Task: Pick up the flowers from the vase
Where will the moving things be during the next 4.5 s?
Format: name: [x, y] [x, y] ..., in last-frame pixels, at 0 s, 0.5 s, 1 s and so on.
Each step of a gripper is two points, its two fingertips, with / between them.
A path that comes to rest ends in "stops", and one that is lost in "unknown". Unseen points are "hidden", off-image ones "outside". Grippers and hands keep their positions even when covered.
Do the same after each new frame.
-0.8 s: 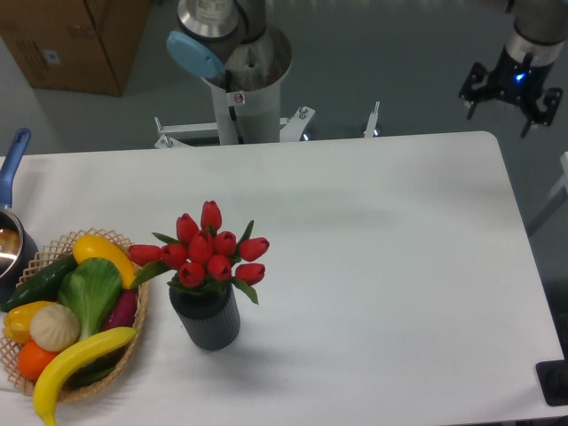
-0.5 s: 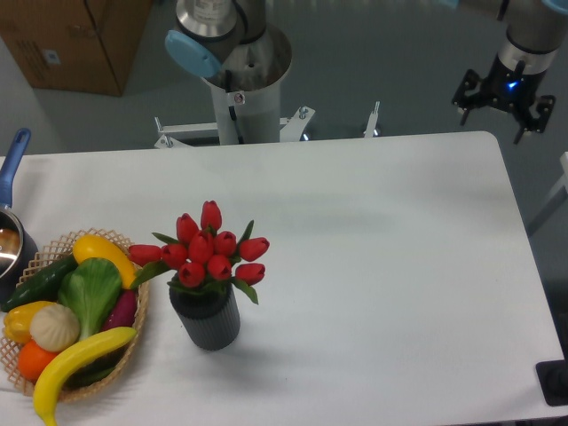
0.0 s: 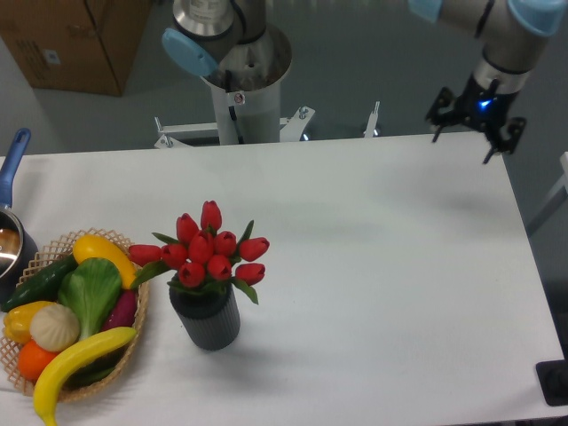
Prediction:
red tulip bouquet: [204, 257] [204, 257] [204, 257] [204, 257] [201, 259] [186, 268] [178, 268] [179, 261] [193, 244] [207, 227]
gripper: [486, 156]/[440, 137] [421, 182]/[371, 163] [340, 229]/[295, 197] [288, 275]/[249, 235] [252, 295]/[217, 250] [221, 299]/[193, 257] [202, 275]/[202, 275] [185, 255]/[185, 255] [192, 243]/[192, 243] [222, 233]/[222, 233]

